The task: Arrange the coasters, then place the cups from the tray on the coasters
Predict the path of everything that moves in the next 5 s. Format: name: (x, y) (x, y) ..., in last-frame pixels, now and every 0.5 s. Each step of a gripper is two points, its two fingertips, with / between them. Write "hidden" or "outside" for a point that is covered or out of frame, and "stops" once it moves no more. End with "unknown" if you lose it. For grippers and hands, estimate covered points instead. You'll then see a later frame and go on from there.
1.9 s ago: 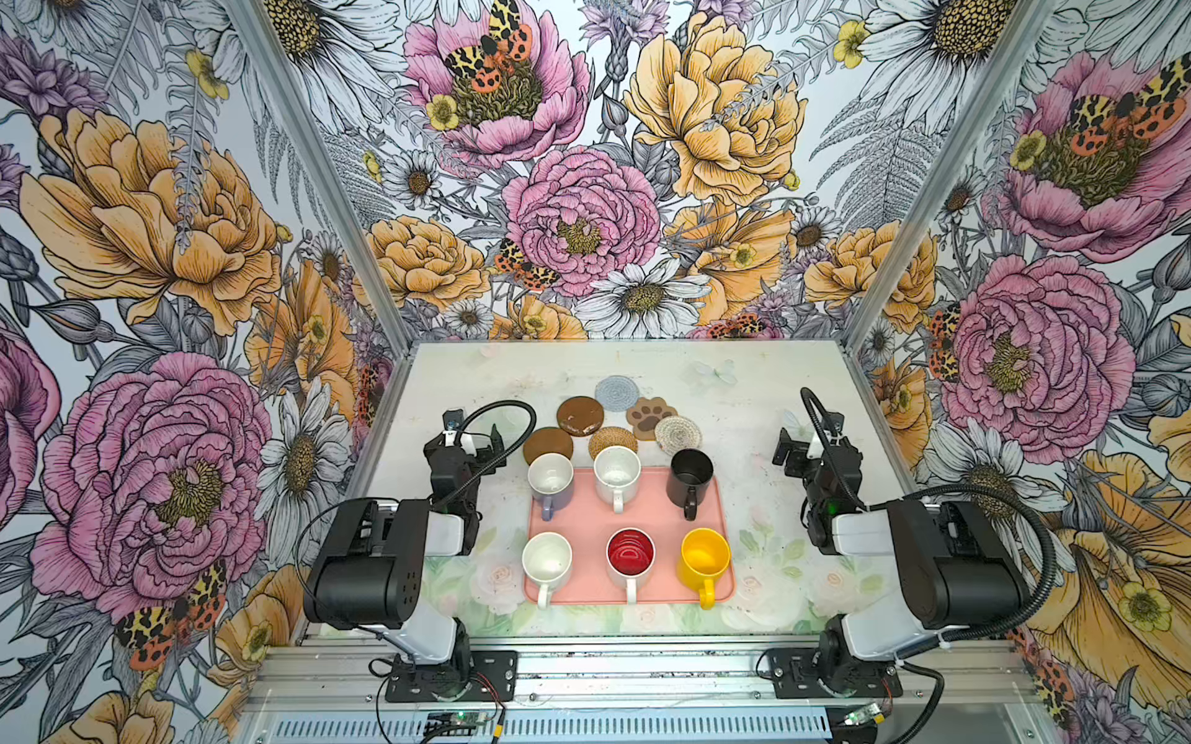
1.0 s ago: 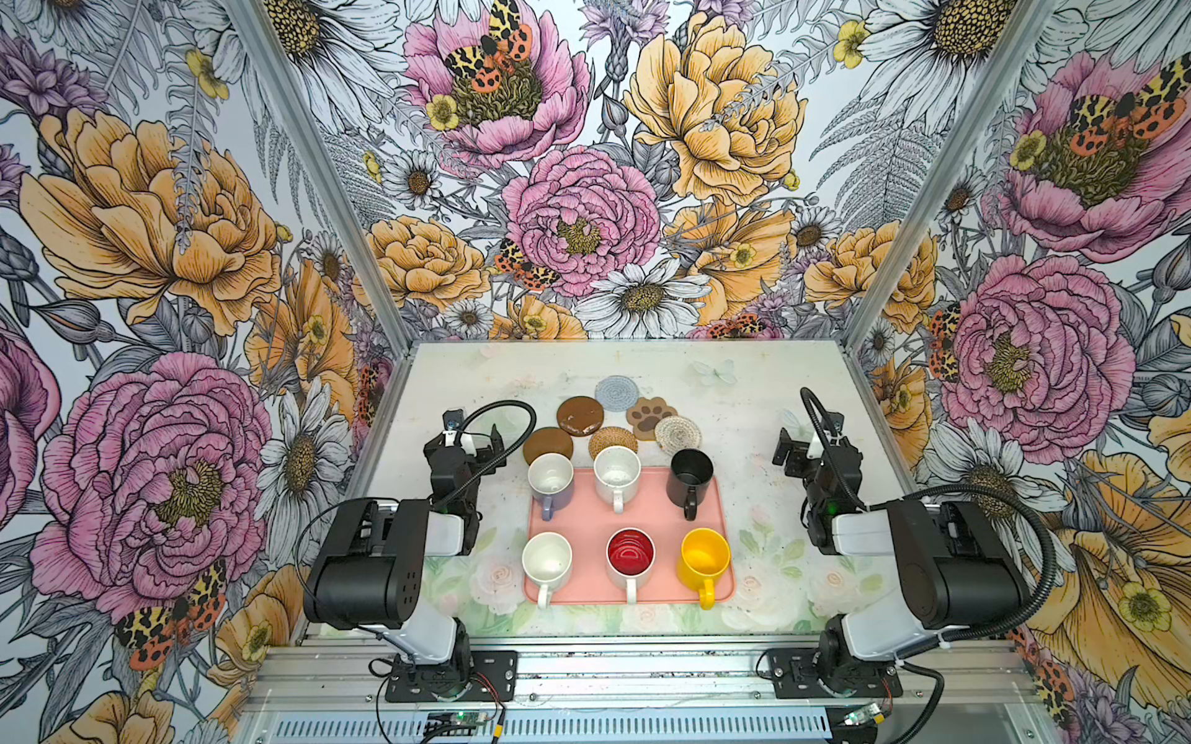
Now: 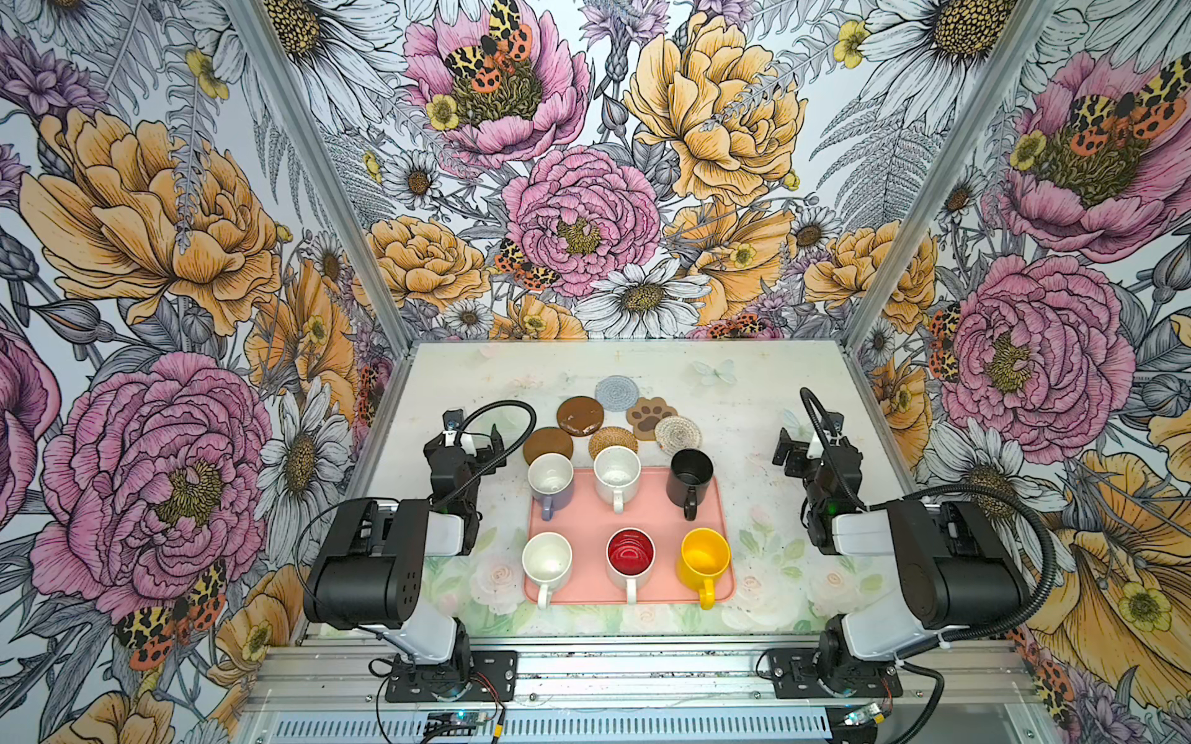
cream woven round coaster: (677, 435) (677, 435) (677, 435) (677, 435) (677, 435) (677, 435) (677, 435) (677, 435) (686, 427) (702, 413) (708, 405)
left gripper: (465, 433)/(495, 426) (464, 401)/(492, 395) (517, 399)/(533, 409) (559, 405)/(566, 428) stops
right gripper: (782, 432)/(811, 437) (788, 397)/(813, 403) (733, 397)/(749, 392) (676, 409)/(684, 394) (654, 424)/(656, 405) (653, 433)/(648, 413) (653, 439)/(644, 418) (657, 446)/(642, 426) (670, 440)/(657, 418) (686, 429)/(677, 407) (694, 416)/(689, 394)

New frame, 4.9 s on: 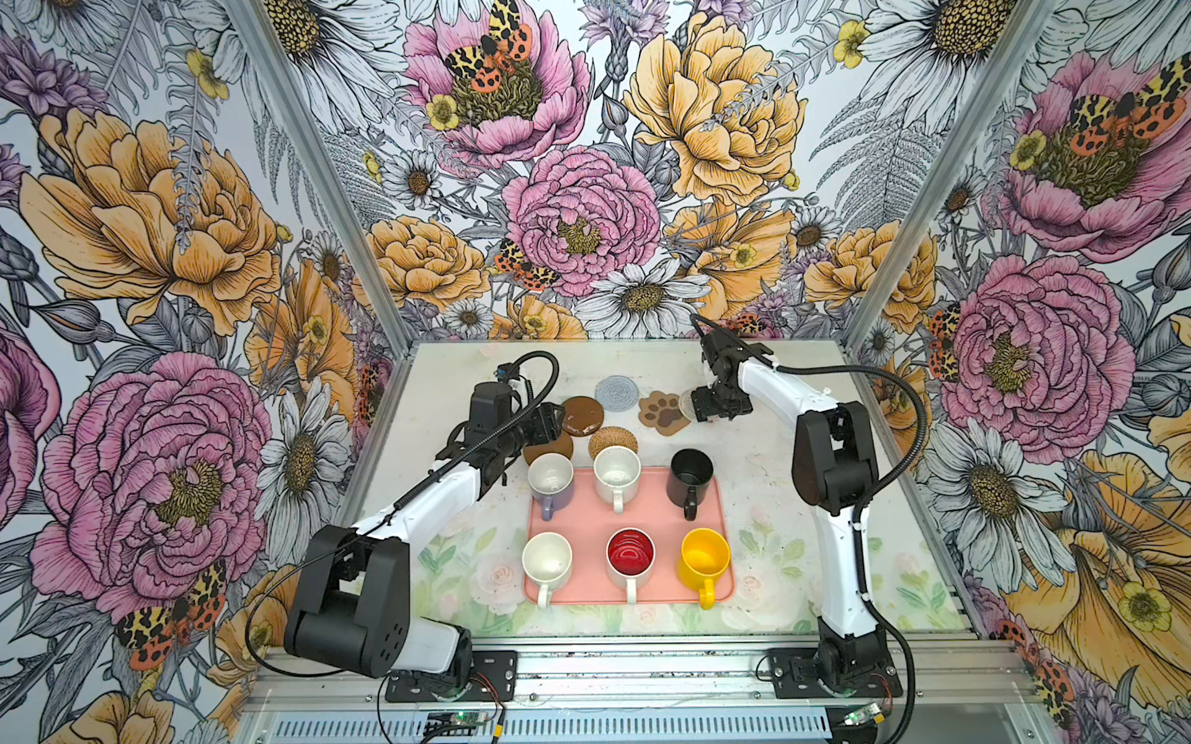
cream woven round coaster: (709, 405) (705, 405) (703, 405) (703, 405) (710, 409) (723, 415) (738, 421) stops
left gripper: (556, 411)/(562, 433) (571, 391)/(570, 415) (579, 381)/(573, 404) (579, 378)/(572, 402) (576, 379)/(570, 402) (577, 379)/(571, 402) (580, 379)/(573, 402) (587, 379)/(578, 402) stops
right gripper: (698, 418)/(692, 396) (681, 408)/(676, 387) (673, 403)/(669, 381) (673, 405)/(669, 383) (680, 408)/(678, 386) (695, 412)/(694, 389) (713, 416)/(713, 393) (728, 416)/(729, 392) (703, 409)/(705, 385) (692, 409)/(694, 385) (687, 411)/(689, 387)

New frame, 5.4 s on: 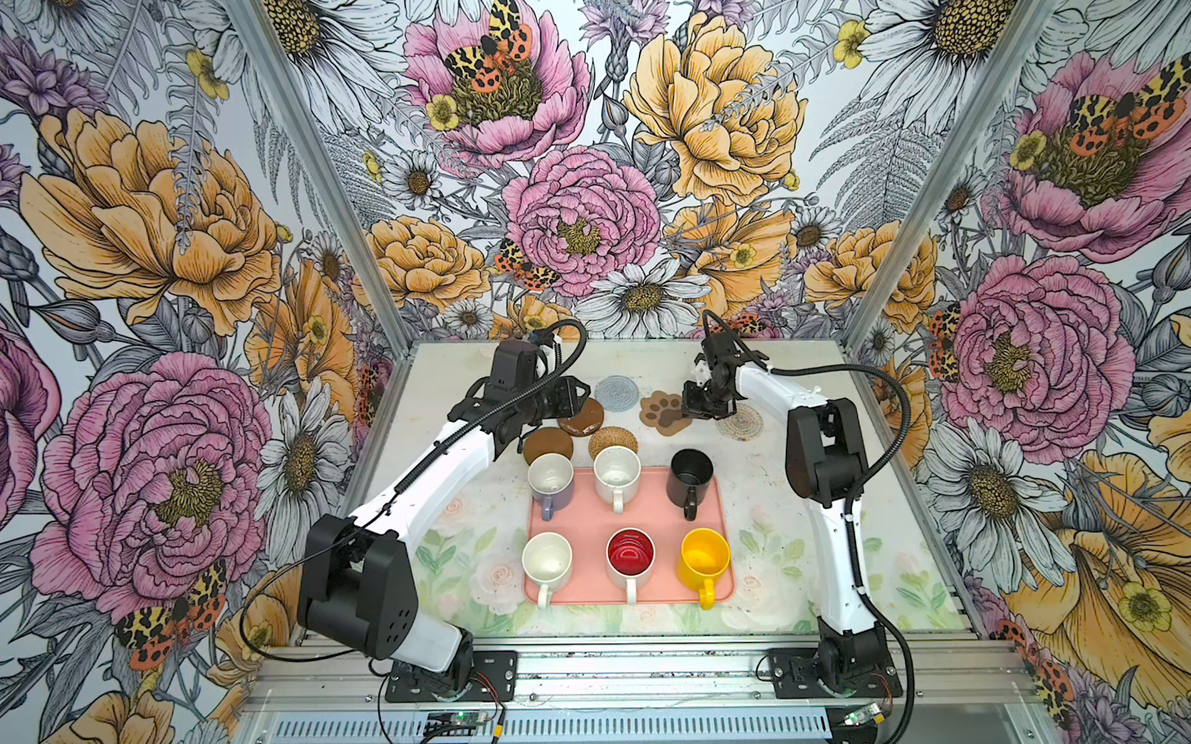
paw-shaped coaster: (664, 411) (664, 411) (664, 411) (664, 411) (670, 413) (692, 420) stops
left gripper: (590, 387)/(581, 407) (622, 368)/(627, 385) (636, 378)/(640, 398) (635, 391)/(636, 411) (642, 385)/(644, 407) (664, 391)/(668, 413) (661, 385)/(664, 409) (615, 367)/(620, 389) (583, 380)/(587, 403) (588, 406)/(591, 429) (600, 411)/(600, 435)
right gripper: (683, 413)/(685, 389) (683, 413)/(685, 389) (685, 413)/(687, 389) (689, 415)/(690, 391) (694, 420)/(694, 394) (696, 424)/(698, 398) (698, 422)/(700, 396) (669, 418)/(672, 393) (634, 419)/(639, 393) (621, 435)/(627, 409) (625, 439)/(630, 413)

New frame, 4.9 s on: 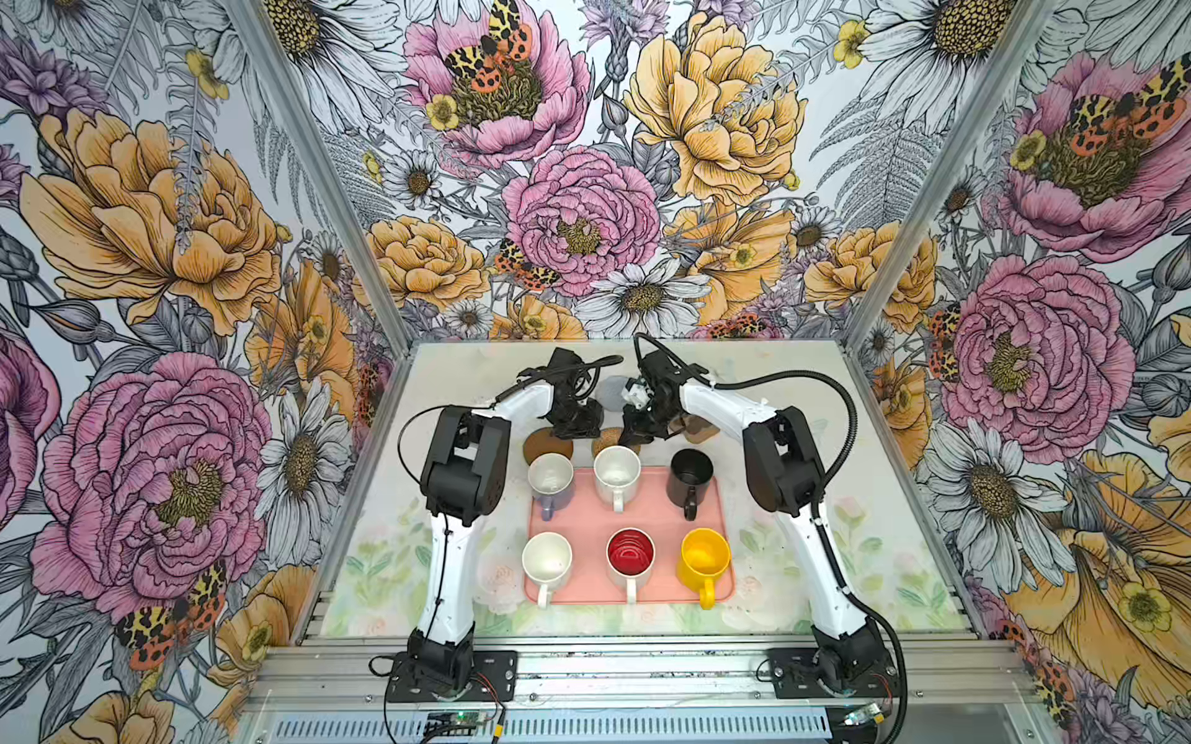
tan wicker round coaster: (616, 445) (638, 433) (646, 420) (646, 419) (646, 418) (648, 417) (649, 417) (651, 415) stops
glossy dark brown round coaster: (581, 415) (581, 415) (581, 415) (578, 415) (562, 409) (551, 404) stops
left gripper: (599, 411)/(599, 435) (604, 410)/(604, 435) (610, 407)/(610, 432) (610, 406)/(610, 432) (588, 398)/(590, 422) (575, 389)/(575, 413) (618, 368)/(620, 391) (609, 375)/(610, 397) (599, 381)/(601, 404) stops
right gripper: (620, 443)/(625, 417) (642, 427)/(647, 401) (649, 417)/(655, 391) (649, 415)/(655, 389) (649, 415)/(655, 389) (651, 413)/(657, 387) (653, 413)/(659, 387) (655, 412)/(661, 386) (657, 411)/(663, 385) stops

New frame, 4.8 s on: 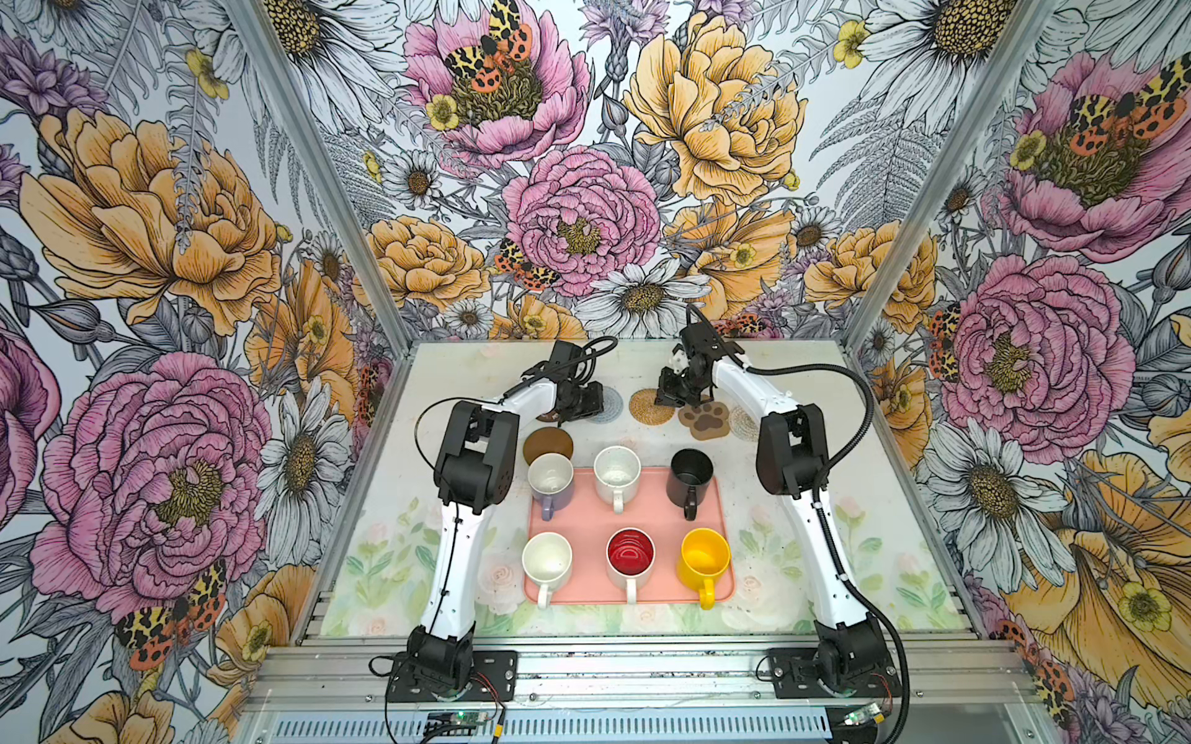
left gripper: (601, 389)/(601, 411) (603, 390)/(605, 415) (600, 378)/(603, 402) (596, 367)/(600, 391) (586, 368)/(591, 391) (582, 370)/(586, 392) (578, 371)/(583, 394) (577, 369)/(582, 391) (574, 371)/(578, 394) (569, 377)/(572, 400) (564, 378)/(568, 401)
right gripper: (655, 402)/(663, 376) (655, 402)/(663, 376) (662, 395)/(670, 370) (675, 397)/(682, 372) (711, 437)/(717, 411) (715, 439)/(722, 414) (716, 433)/(724, 409) (735, 433)/(745, 409) (758, 441)/(770, 415) stops

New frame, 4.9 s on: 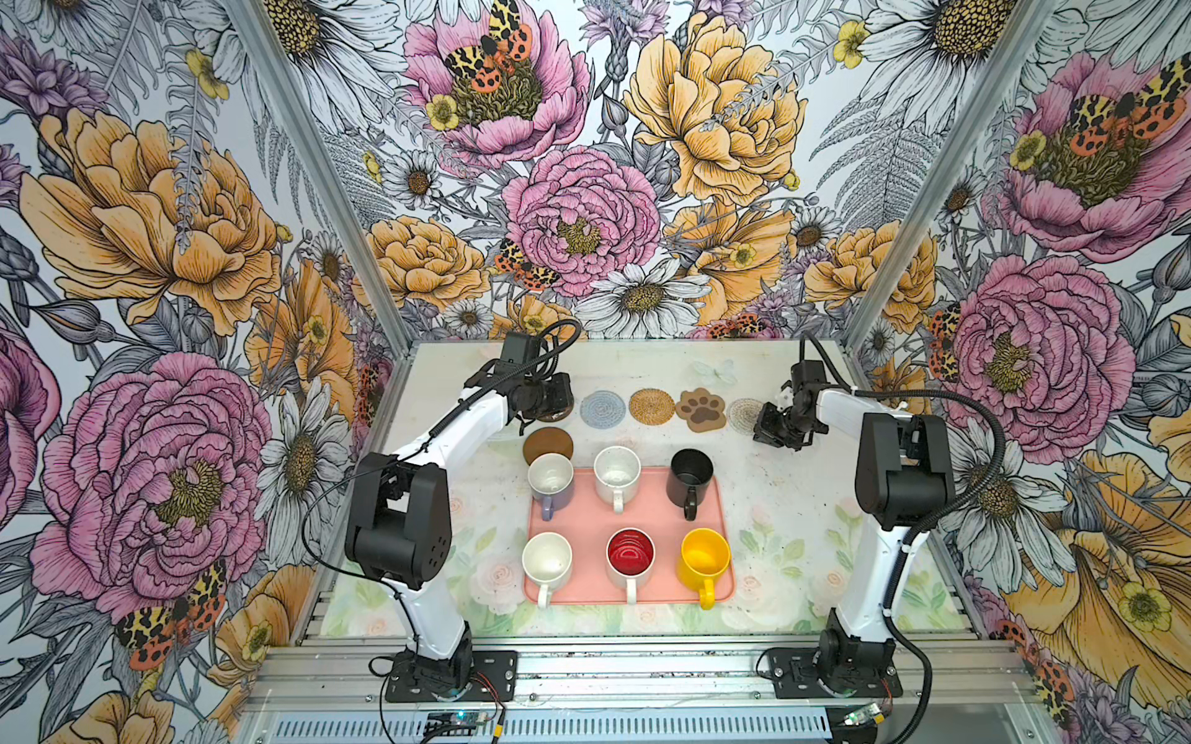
matte brown wooden round coaster: (547, 446) (547, 446) (547, 446) (547, 446) (547, 446) (547, 446) (547, 446) (547, 446) (543, 447) (538, 448) (523, 445)
left gripper: (568, 379)/(571, 404) (551, 370)/(556, 392) (535, 411)/(567, 419) (525, 438)/(578, 438) (524, 439)/(581, 439) (523, 439)/(580, 439) (522, 438)/(579, 440) (521, 437)/(577, 441) (519, 437)/(575, 442) (516, 437)/(572, 444) (502, 433)/(558, 439)

